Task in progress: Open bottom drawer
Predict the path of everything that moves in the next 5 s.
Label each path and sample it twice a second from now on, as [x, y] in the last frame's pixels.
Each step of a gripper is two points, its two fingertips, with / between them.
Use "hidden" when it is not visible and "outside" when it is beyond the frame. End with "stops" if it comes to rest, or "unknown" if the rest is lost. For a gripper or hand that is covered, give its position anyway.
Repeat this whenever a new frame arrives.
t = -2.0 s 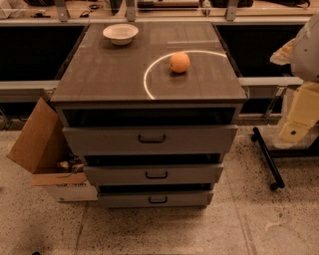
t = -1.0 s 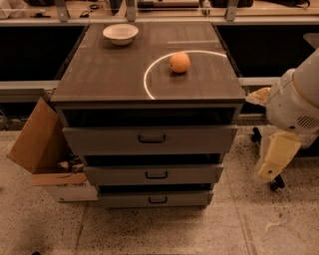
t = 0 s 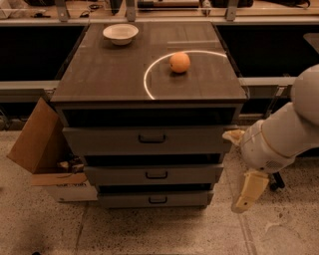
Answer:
robot gripper with yellow fingers: [223, 135]/[236, 210] [209, 154]/[222, 220] [204, 160]/[218, 223] [202, 169]/[215, 228] [199, 183]/[212, 238] [196, 195]/[209, 247] [194, 203]/[205, 253] [189, 203]/[199, 248] [189, 200]/[198, 243] [191, 195]/[199, 238] [191, 190]/[199, 230]

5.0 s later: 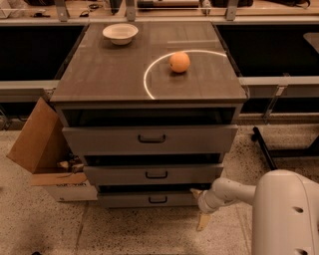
gray drawer with black handle: [156, 197] [156, 197] [156, 197] [156, 198] [156, 201] [156, 203] stops
robot gripper with yellow fingers: [191, 190]/[199, 230] [189, 187]/[197, 225] [188, 185]/[195, 222] [190, 189]/[193, 218] [191, 193]/[192, 213] [191, 197]/[192, 210] [191, 200]/[192, 213] [190, 195]/[194, 222] [192, 187]/[196, 228] [191, 192]/[197, 231] [190, 200]/[197, 236]

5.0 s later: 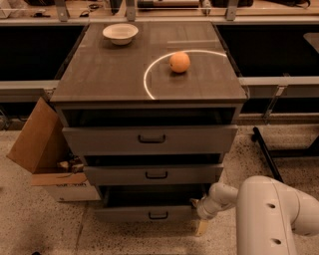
gray drawer with black handle: [156, 205] [156, 206] [156, 212] [156, 211] [156, 212] [156, 215] stops
robot gripper with yellow fingers: [190, 200]/[197, 236] [191, 205]/[193, 230] [190, 214]/[192, 230] [192, 214]/[193, 230] [192, 217]/[192, 231] [192, 222]/[193, 237] [192, 223]/[192, 239] [192, 222]/[193, 239] [193, 218]/[193, 242] [203, 204]/[208, 247] [219, 196]/[221, 243]

